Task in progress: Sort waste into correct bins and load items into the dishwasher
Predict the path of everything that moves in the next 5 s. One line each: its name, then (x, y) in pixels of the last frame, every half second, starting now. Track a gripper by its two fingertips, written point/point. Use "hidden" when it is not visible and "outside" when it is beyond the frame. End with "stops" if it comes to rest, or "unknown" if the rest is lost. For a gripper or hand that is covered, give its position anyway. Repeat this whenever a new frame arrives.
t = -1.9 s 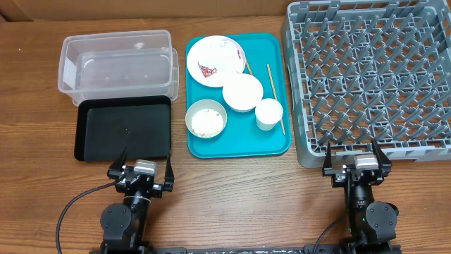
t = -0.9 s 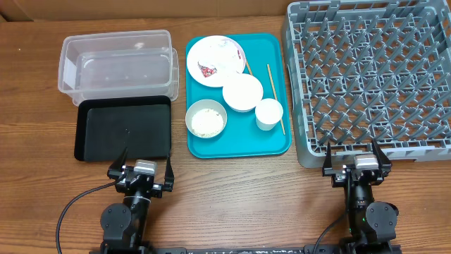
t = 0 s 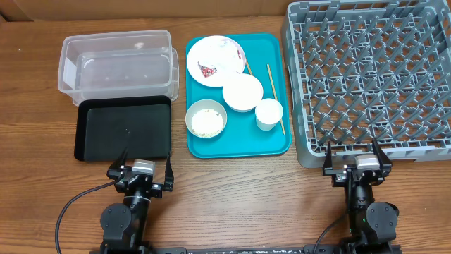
robot's left gripper: (129, 148)/(168, 154) (129, 143)/(168, 150) (120, 140)/(164, 146) (115, 132)/(161, 140) (112, 76)/(159, 87) (156, 51)/(196, 66) (192, 54)/(226, 64) (213, 72)/(243, 79) (214, 48)/(245, 57) (203, 34)/(233, 43) (206, 56)/(234, 65)
robot's right gripper: (333, 145)/(376, 141) (332, 144)/(377, 138) (346, 141)/(397, 135) (354, 140)/(409, 135) (349, 117)/(404, 103) (329, 91)/(375, 74) (314, 97)/(355, 80) stops

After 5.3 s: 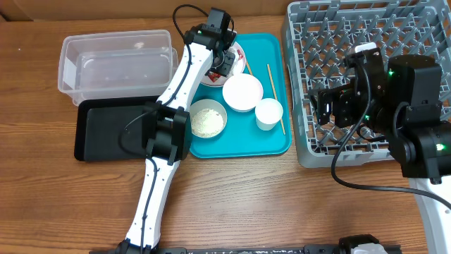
crumpled white napkin: (223, 59) (222, 53) (186, 47) (136, 59) (135, 71) stops
red wrapper: (214, 74) (214, 67) (178, 59) (128, 69) (125, 87) (125, 92) stops
robot's left gripper: (215, 65)/(227, 69) (221, 68)/(221, 69) (177, 39)/(177, 39) (124, 69)/(124, 69) (113, 79)/(137, 58) (117, 37)/(147, 23) (135, 31)/(170, 27) (200, 97)/(224, 102) (221, 125)/(229, 128) (220, 130)/(225, 132) (221, 131)/(221, 131)
robot's right gripper: (313, 101)/(354, 84) (313, 103)/(353, 86) (313, 103)/(353, 86) (313, 102)/(353, 85) (312, 103)/(351, 86) (310, 102)/(349, 85) (310, 104)/(349, 87) (357, 96)/(402, 101) (357, 99)/(401, 104) stops

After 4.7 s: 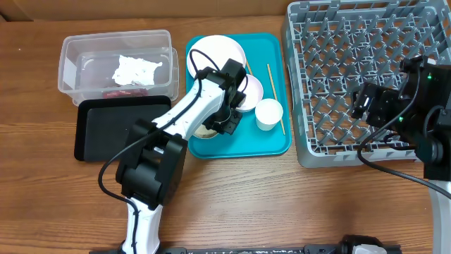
grey bowl: (206, 120) (206, 124) (192, 111) (160, 115) (143, 122) (141, 122) (138, 120) (131, 119) (125, 119) (130, 116) (144, 107)
white rice: (206, 124) (204, 127) (190, 112) (155, 120) (136, 132) (131, 141) stops
robot's left gripper: (222, 131)/(222, 131) (221, 132)/(221, 132) (211, 112)/(212, 112) (172, 104)/(172, 104) (150, 118)/(150, 118) (140, 121)/(140, 121) (136, 112)/(136, 112) (123, 112)/(123, 112) (118, 112)/(118, 112) (117, 110)/(117, 110) (130, 106)/(130, 106)

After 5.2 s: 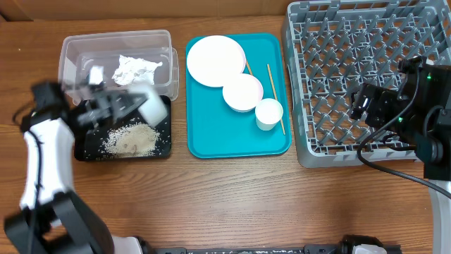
grey bowl: (149, 104) (206, 120) (217, 127) stops
white cup: (268, 114) (268, 114) (268, 114) (268, 114) (268, 114) (268, 114) (270, 117) (269, 122) (260, 105) (252, 85) (252, 81)
robot's left gripper: (152, 93)/(152, 93) (232, 119)/(232, 119) (224, 131)/(234, 134) (235, 99)/(257, 107) (251, 103)/(267, 110) (255, 109)/(262, 113) (256, 113)/(259, 114) (258, 117)/(258, 117) (251, 107)/(251, 107) (236, 79)/(236, 79) (246, 82)/(246, 82)
robot's right gripper: (354, 100)/(397, 105) (354, 100)/(397, 105) (354, 100)/(397, 105) (354, 100)/(397, 105) (354, 100)/(397, 105) (354, 100)/(397, 105) (354, 101)/(396, 106) (353, 102)/(396, 107) (345, 98)/(385, 102) (308, 82)/(325, 73) (270, 96)/(277, 79)

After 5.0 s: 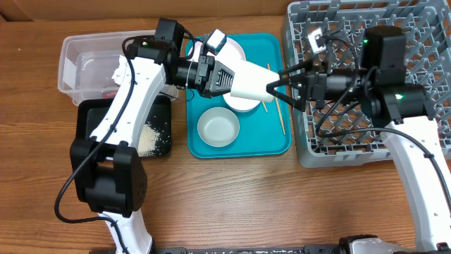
white cup: (252, 80) (252, 80) (252, 79) (269, 69) (303, 88) (342, 115) (334, 129) (323, 137) stops
robot's left gripper: (246, 82)/(246, 82) (246, 82)/(246, 82) (246, 82)/(246, 82) (246, 84)/(246, 79) (243, 89)/(246, 84) (229, 96)/(239, 94) (226, 98)/(238, 95) (224, 101)/(236, 98) (218, 89)/(231, 87) (149, 63)/(172, 60) (138, 66)/(174, 60)
robot's right gripper: (269, 97)/(276, 80) (257, 98)/(263, 83) (256, 95)/(262, 83) (270, 84)/(276, 74) (315, 94)/(334, 98) (348, 121)/(374, 130) (328, 127)/(355, 133) (319, 134)/(356, 142) (314, 91)/(350, 98) (245, 124)/(266, 123) (232, 140)/(248, 141)

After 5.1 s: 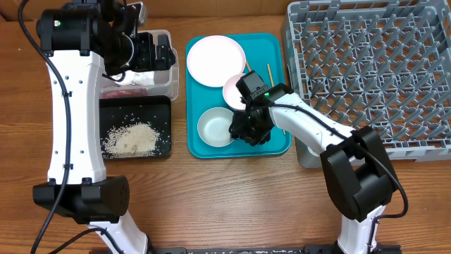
grey bowl: (218, 127) (222, 133) (282, 64) (327, 11) hidden (325, 12) (318, 15) (313, 22) (307, 30) stops
robot's right gripper: (233, 141)/(247, 143) (241, 144)/(241, 144) (308, 85)/(308, 85) (375, 5)/(375, 5) (366, 8)/(366, 8) (351, 16)/(351, 16) (341, 23)/(341, 23) (326, 32)/(334, 31) (299, 33)/(332, 31) (291, 42)/(328, 40) (255, 91)/(282, 91)

